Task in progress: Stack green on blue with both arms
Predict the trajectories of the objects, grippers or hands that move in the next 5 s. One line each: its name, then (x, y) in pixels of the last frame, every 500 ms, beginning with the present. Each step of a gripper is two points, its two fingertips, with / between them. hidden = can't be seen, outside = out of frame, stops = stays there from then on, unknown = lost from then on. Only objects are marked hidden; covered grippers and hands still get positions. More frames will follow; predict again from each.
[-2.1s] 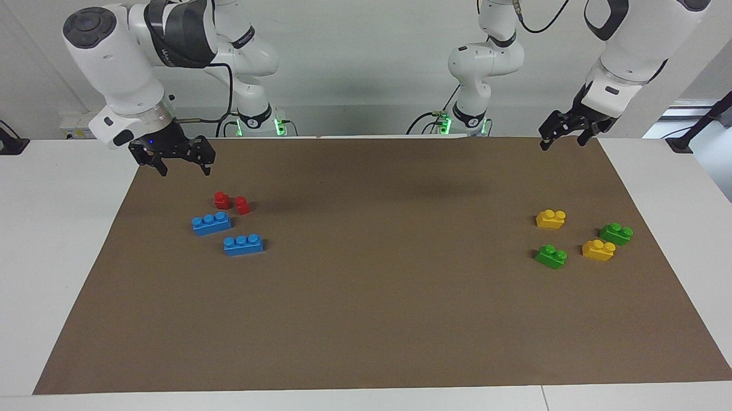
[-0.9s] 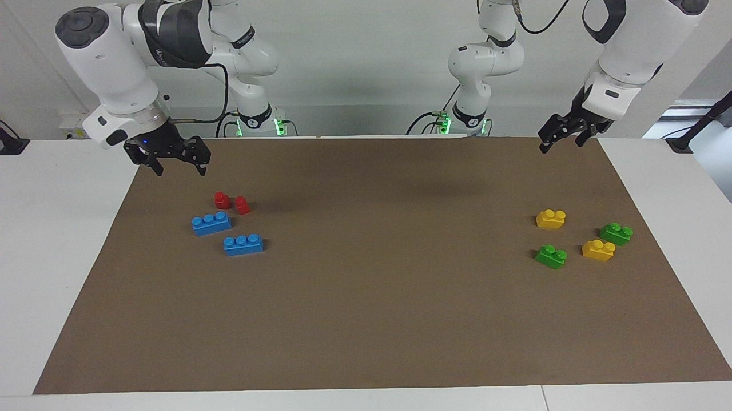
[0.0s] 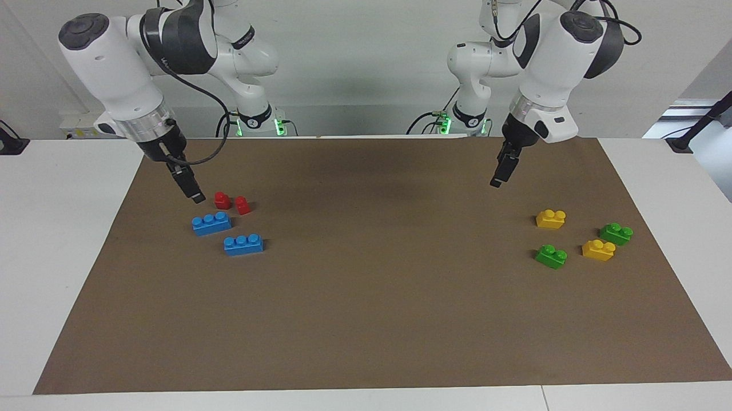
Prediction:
long blue brick: (244, 244) (244, 244) (244, 244) (244, 244) (244, 244) (244, 244) (244, 244) (244, 244) (247, 240) (287, 233) (349, 214)
robot's left gripper: (497, 184)/(502, 160) (477, 189)/(475, 164) (495, 193)/(488, 167) (533, 222)/(525, 195) (555, 243)/(555, 217) (565, 262)/(567, 235) (562, 271)/(564, 244) (560, 271)/(563, 245) (558, 270)/(561, 245) (555, 264)/(557, 254) (549, 262)/(551, 253)
robot's right gripper: (189, 176)/(201, 200) (198, 199)/(202, 227) (209, 212)/(210, 241) (217, 219)/(217, 248) (222, 227)/(222, 256) (227, 230)/(228, 257) (230, 232)/(230, 258) (231, 235)/(232, 259) (234, 243)/(235, 252) (274, 237)/(276, 247) (336, 216)/(338, 226)

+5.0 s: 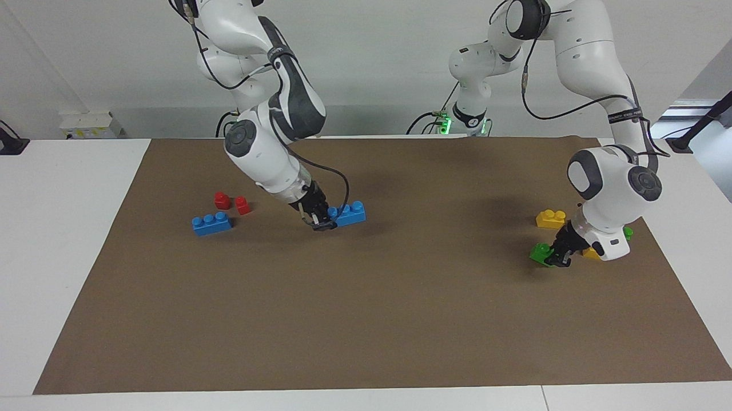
long blue brick: (347, 213) (371, 215) (377, 214) (378, 216) stops
small green brick: (544, 255) (527, 225) (476, 208) (425, 199) (398, 198) (392, 203) (387, 207) (382, 209) stops
robot's left gripper: (550, 263)/(552, 254) (542, 231)/(542, 221) (477, 216)/(475, 205) (423, 207)/(421, 197) (403, 205)/(400, 196) (400, 210)/(396, 202) (394, 212)/(391, 204) (388, 213)/(385, 206) (387, 215)/(384, 207) (391, 223)/(385, 204) (397, 223)/(393, 201)
robot's right gripper: (332, 217)/(334, 227) (358, 217)/(359, 226) (366, 215)/(366, 224) (367, 217)/(367, 225) (366, 218)/(366, 227) (366, 218)/(366, 227) (365, 218)/(366, 227) (365, 219)/(365, 227) (364, 219)/(365, 228) (363, 220)/(364, 228) (353, 217)/(352, 239)

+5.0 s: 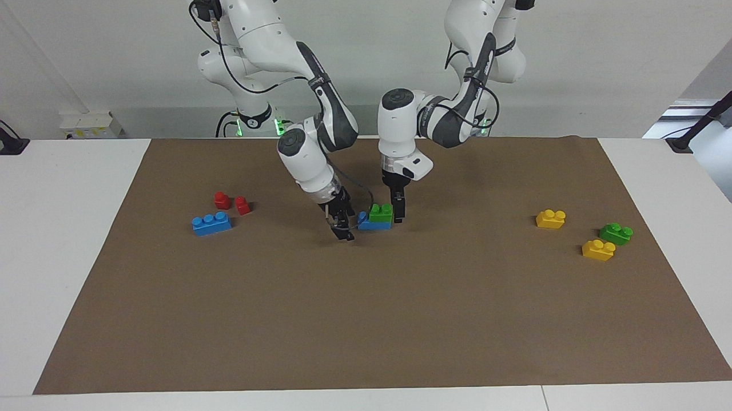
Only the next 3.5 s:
robot's left gripper: (399, 223)/(395, 202) (438, 231)/(439, 207) (488, 234)/(496, 210) (514, 229)/(532, 208) (540, 209)/(571, 198) (538, 180)/(572, 173) (537, 168)/(571, 164) (538, 163)/(574, 160)
robot's right gripper: (352, 217)/(352, 239) (324, 215)/(329, 239) (291, 209)/(303, 229) (241, 204)/(265, 216) (193, 191)/(228, 191) (170, 172)/(210, 167) (151, 164)/(194, 161) (151, 164)/(193, 161)

